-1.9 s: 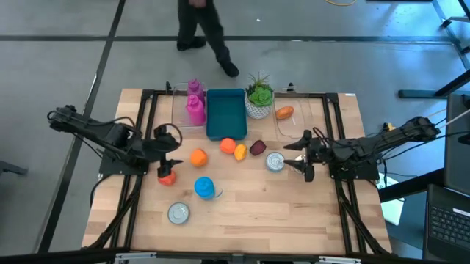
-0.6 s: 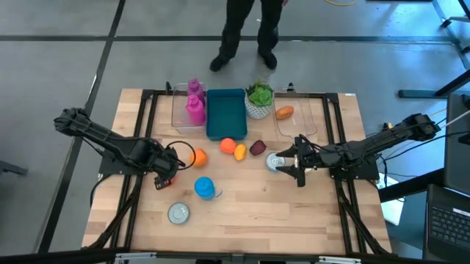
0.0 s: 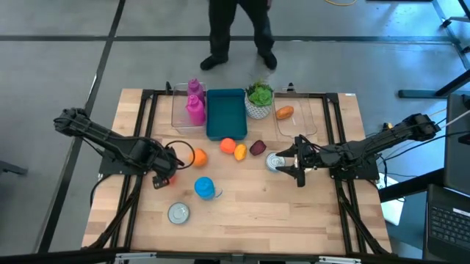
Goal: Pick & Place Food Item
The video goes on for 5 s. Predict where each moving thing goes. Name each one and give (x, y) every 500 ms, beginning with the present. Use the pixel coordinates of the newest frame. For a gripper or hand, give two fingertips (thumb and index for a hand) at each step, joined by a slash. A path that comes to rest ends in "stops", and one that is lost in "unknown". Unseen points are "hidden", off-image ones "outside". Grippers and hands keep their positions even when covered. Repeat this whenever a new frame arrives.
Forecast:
red apple: (167, 177) (167, 177) (167, 178) (170, 179) hidden hidden hidden hidden hidden (180, 154) (195, 151)
hand on the right: (267, 5)/(269, 10) (234, 2)/(242, 11) (216, 8)/(227, 19) (217, 26)/(228, 34) (220, 37)/(231, 44) (220, 41)/(231, 48) (221, 43)/(232, 50) (223, 43)/(232, 50) (222, 43)/(231, 50) (216, 41)/(227, 49) (193, 34)/(203, 44)
robot's left gripper: (161, 162)/(165, 176) (153, 158)/(160, 176) (156, 160)/(163, 177) (162, 165)/(165, 184) (165, 166)/(166, 184) (166, 169)/(168, 187) (170, 169)/(172, 185) (168, 169)/(169, 182) (174, 158)/(176, 172) (186, 145)/(186, 162) (203, 143)/(204, 161)

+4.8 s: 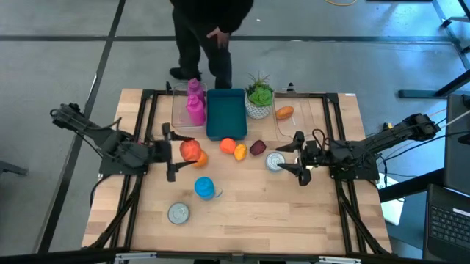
red apple: (190, 150) (206, 152) (222, 153) (239, 152) (237, 150) (235, 148) (235, 147) (236, 147) stops
hand on the right: (207, 37)/(219, 48) (164, 29)/(172, 38) (132, 26)/(138, 32) (115, 42)/(121, 48) (93, 40)/(100, 47) (71, 37)/(79, 45) (65, 63)/(74, 69) (60, 88)/(69, 92) (54, 113)/(63, 115) (31, 189)/(31, 201) outside
robot's left gripper: (195, 141)/(196, 159) (213, 143)/(214, 160) (226, 145)/(227, 161) (244, 145)/(244, 161) (242, 143)/(242, 158) (241, 142)/(242, 156) (243, 141)/(244, 156) (243, 142)/(244, 156) (241, 138)/(244, 153) (240, 134)/(244, 151) (239, 140)/(242, 160)
robot's right gripper: (277, 165)/(276, 150) (279, 169)/(276, 150) (275, 159)/(273, 146) (255, 162)/(254, 147) (237, 160)/(239, 146) (236, 158)/(237, 144) (236, 154)/(237, 140) (236, 153)/(237, 141) stops

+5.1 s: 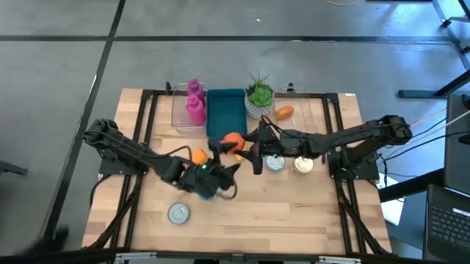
red apple: (234, 143) (267, 128) (283, 114) (282, 105) (281, 99) hidden hidden hidden hidden (297, 105) (297, 103)
robot's left gripper: (237, 145)/(240, 165) (221, 152)/(224, 176) (226, 137)/(227, 162) (225, 135)/(223, 157) (224, 131)/(224, 152) (224, 138)/(224, 159) stops
robot's right gripper: (234, 151)/(237, 139) (265, 136)/(271, 125) (280, 122)/(288, 113) (282, 108)/(291, 101) (276, 107)/(284, 100) (286, 106)/(295, 98) (293, 106)/(301, 98) (297, 106)/(304, 98) (295, 107)/(303, 99) (292, 110)/(303, 99) (294, 101)/(306, 90)

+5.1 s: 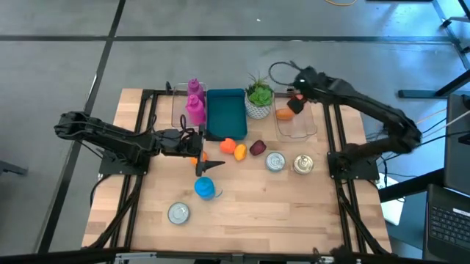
robot's left gripper: (225, 140)/(225, 161) (226, 139)/(225, 160) (226, 139)/(225, 160) (226, 144)/(224, 165) (213, 165)/(207, 186) (201, 169)/(197, 191) (201, 171)/(197, 192) (202, 169)/(199, 191) (205, 171)/(201, 193) (206, 171)/(203, 192) (207, 171)/(204, 191)
robot's right gripper: (295, 98)/(308, 87) (286, 97)/(295, 85) (270, 131)/(270, 116) (260, 150)/(257, 134) (258, 170)/(255, 152) (253, 182)/(248, 163) stops

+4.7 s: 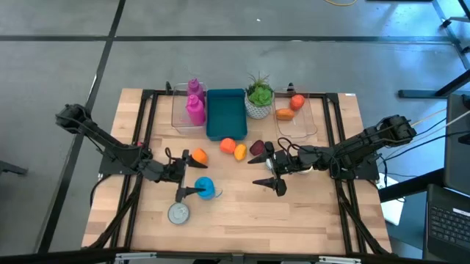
blue bottle: (205, 188) (206, 187) (206, 186) (207, 184) (207, 183) (204, 167) (193, 138) (180, 118) (167, 98) (171, 91) (179, 93)
robot's left gripper: (207, 170)/(204, 191) (207, 173)/(205, 189) (207, 175)/(205, 185) (206, 179)/(206, 181) (206, 179)/(206, 180) (202, 161)/(202, 163) (186, 127)/(186, 128) (160, 96)/(161, 97) (152, 81)/(153, 81) (168, 77)/(170, 78) (173, 78)/(175, 79)

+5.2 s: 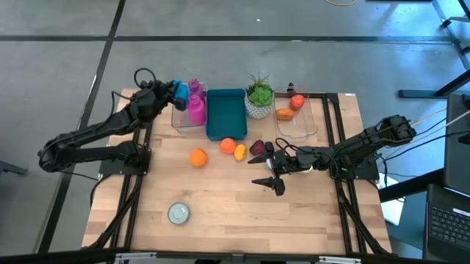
blue bottle: (180, 94) (182, 99) (182, 102) stops
robot's left gripper: (175, 80)/(176, 81) (176, 86)/(177, 87) (176, 89)/(177, 89) (174, 88)/(177, 90) (173, 87)/(179, 89) (172, 82)/(182, 87) (170, 91)/(174, 101) (182, 119)/(181, 129) (189, 140)/(185, 151) (196, 147)/(197, 158) (192, 141)/(196, 151)
robot's right gripper: (251, 181)/(248, 163) (251, 181)/(248, 163) (251, 181)/(248, 163) (251, 181)/(248, 163) (251, 181)/(248, 163) (251, 181)/(248, 163) (251, 181)/(248, 163) (251, 178)/(248, 160) (251, 179)/(248, 160) (250, 179)/(248, 160) (249, 172)/(247, 154)

